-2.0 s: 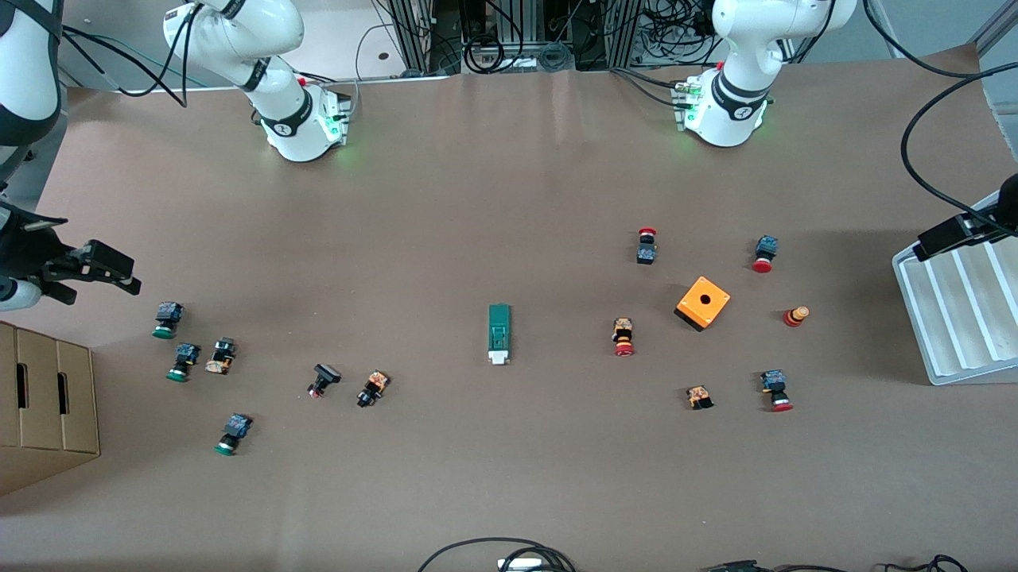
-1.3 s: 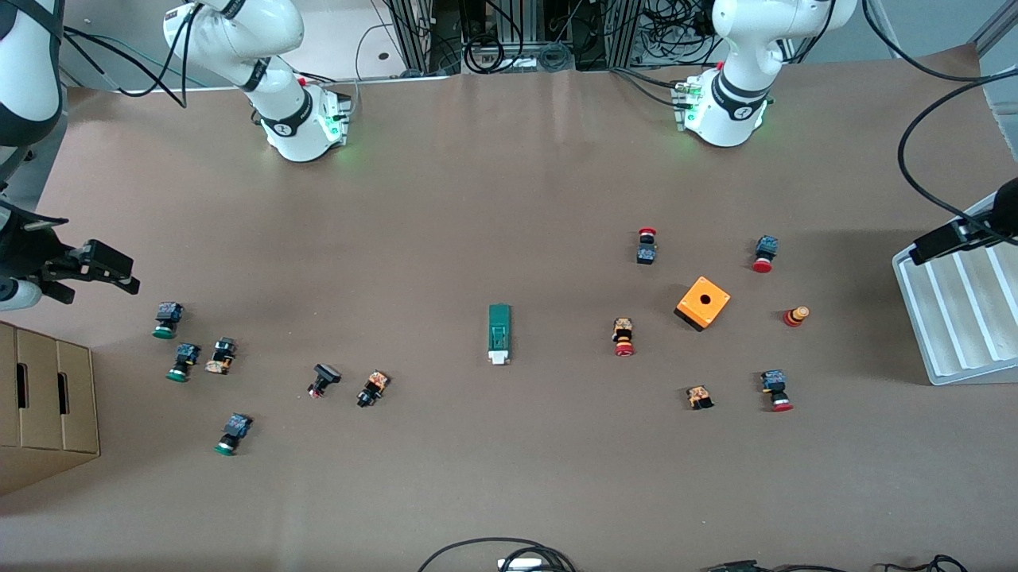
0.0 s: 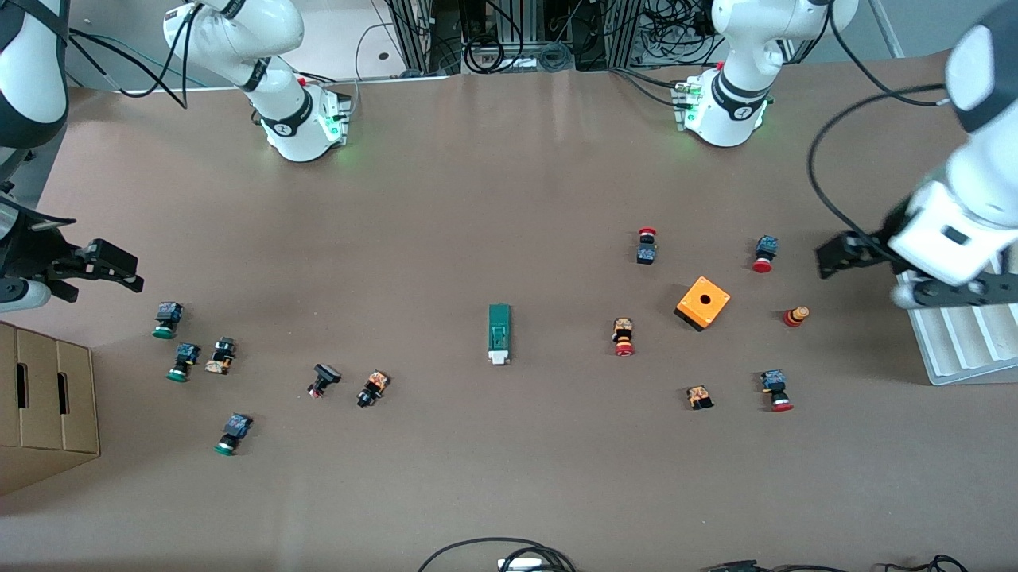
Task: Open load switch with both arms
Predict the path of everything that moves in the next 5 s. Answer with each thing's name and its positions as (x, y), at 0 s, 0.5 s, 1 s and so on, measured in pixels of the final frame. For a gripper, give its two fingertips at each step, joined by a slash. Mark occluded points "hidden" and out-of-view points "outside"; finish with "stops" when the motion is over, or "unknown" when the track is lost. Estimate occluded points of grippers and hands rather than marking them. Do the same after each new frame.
robot's left gripper: (825, 272)/(892, 267) (784, 280)/(856, 279) (725, 278)/(798, 272) (627, 253)/(695, 238) (538, 223)/(599, 204) (491, 234)/(545, 215) (464, 228)/(514, 212) (456, 233)/(503, 222) (459, 261)/(506, 253) (464, 286)/(508, 281) (479, 307)/(521, 304)

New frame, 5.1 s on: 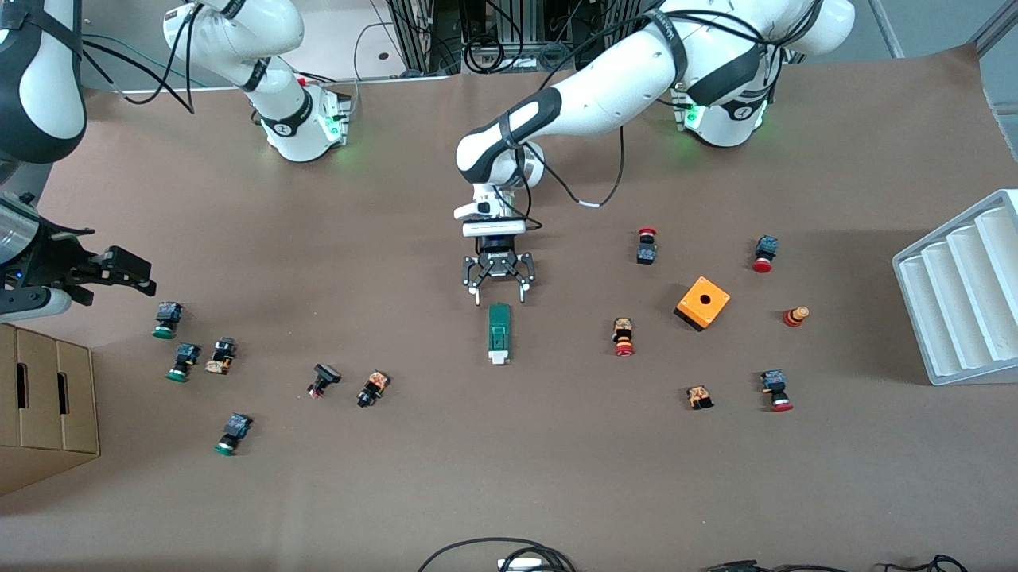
robot's left gripper: (480, 307)/(521, 305) (479, 312)/(520, 310) (477, 321)/(518, 319) (480, 322)/(520, 320) (478, 323)/(518, 321) (480, 326)/(520, 324) (481, 328)/(521, 326) (479, 327)/(519, 325) (478, 325)/(518, 322) stops
robot's right gripper: (93, 300)/(151, 292) (95, 300)/(153, 291) (102, 301)/(159, 292) (150, 309)/(203, 307) (204, 323)/(254, 331) (287, 323)/(332, 344) (398, 318)/(432, 351) (466, 334)/(485, 372) (479, 340)/(487, 380) (484, 349)/(488, 388) (489, 349)/(490, 382)

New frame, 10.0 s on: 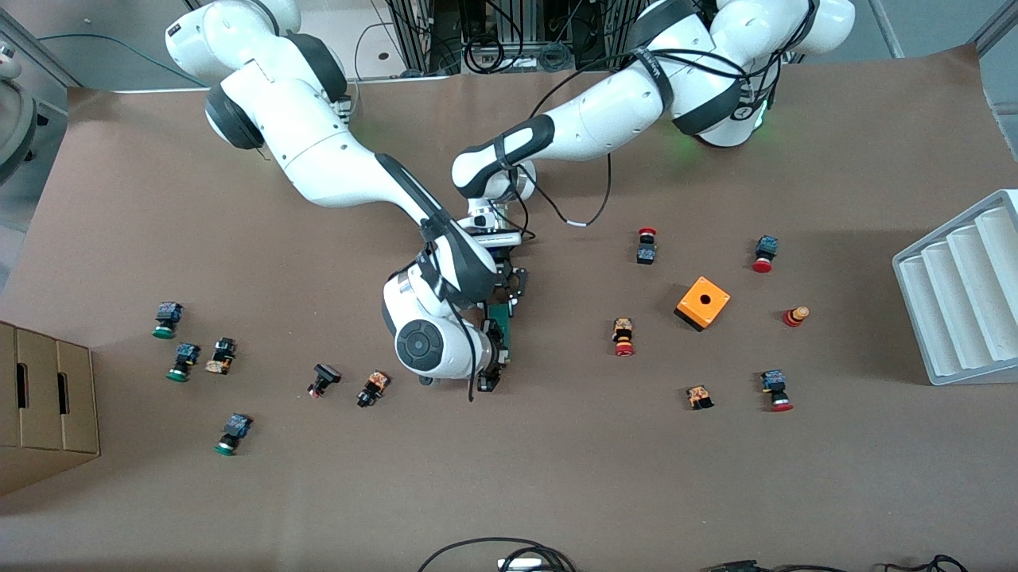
robot's right gripper: (502, 352)/(501, 368) (502, 354)/(501, 367) (501, 353)/(501, 367) (501, 353)/(500, 367) (501, 351)/(500, 364) (500, 345)/(499, 357) (500, 336)/(500, 348) (501, 335)/(500, 347) (500, 331)/(500, 343) (501, 326)/(501, 335) (503, 315)/(504, 325)

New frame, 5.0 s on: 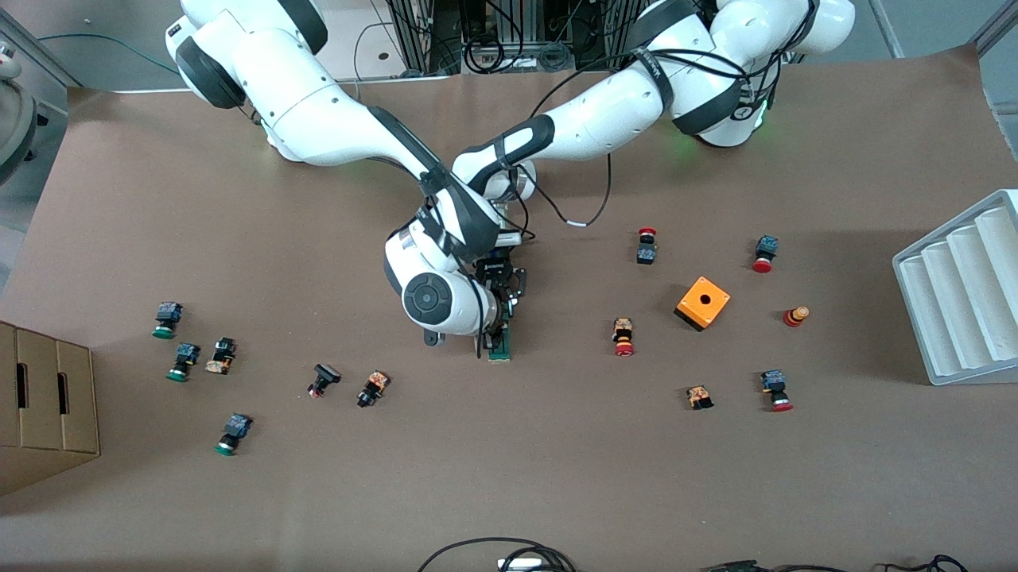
robot's left gripper: (487, 321)/(510, 318) (487, 321)/(510, 318) (487, 321)/(510, 318) (487, 321)/(510, 318) (487, 321)/(510, 318) (485, 320)/(511, 318) (477, 316)/(516, 313) (474, 313)/(514, 308) (464, 302)/(506, 296) (456, 284)/(501, 276) (455, 261)/(503, 252)
robot's right gripper: (503, 315)/(503, 324) (501, 313)/(501, 322) (500, 311)/(500, 320) (500, 311)/(500, 321) (496, 312)/(497, 329) (435, 302)/(449, 346) (308, 293)/(341, 326) (203, 269)/(252, 277) (100, 268)/(158, 259) (97, 269)/(156, 259) (95, 279)/(156, 269)

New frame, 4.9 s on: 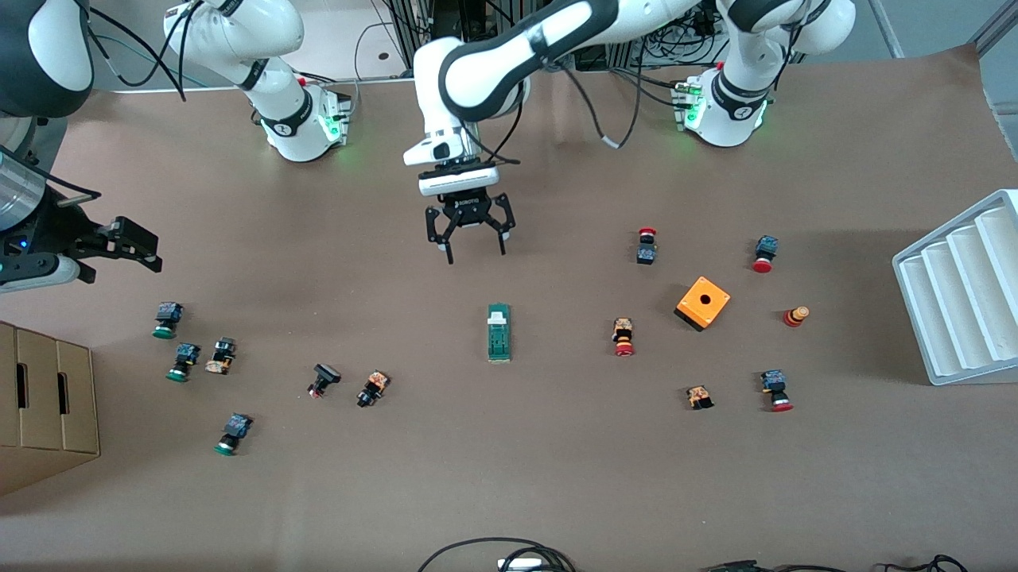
robot's left gripper: (454, 264)/(501, 255) (471, 251)/(524, 242) (498, 251)/(556, 247) (548, 253)/(613, 253) (626, 280)/(696, 279) (737, 308)/(810, 306) (826, 319)/(893, 307) (859, 317)/(921, 300) (901, 309)/(963, 295) (922, 286)/(983, 271) (924, 275)/(989, 260)

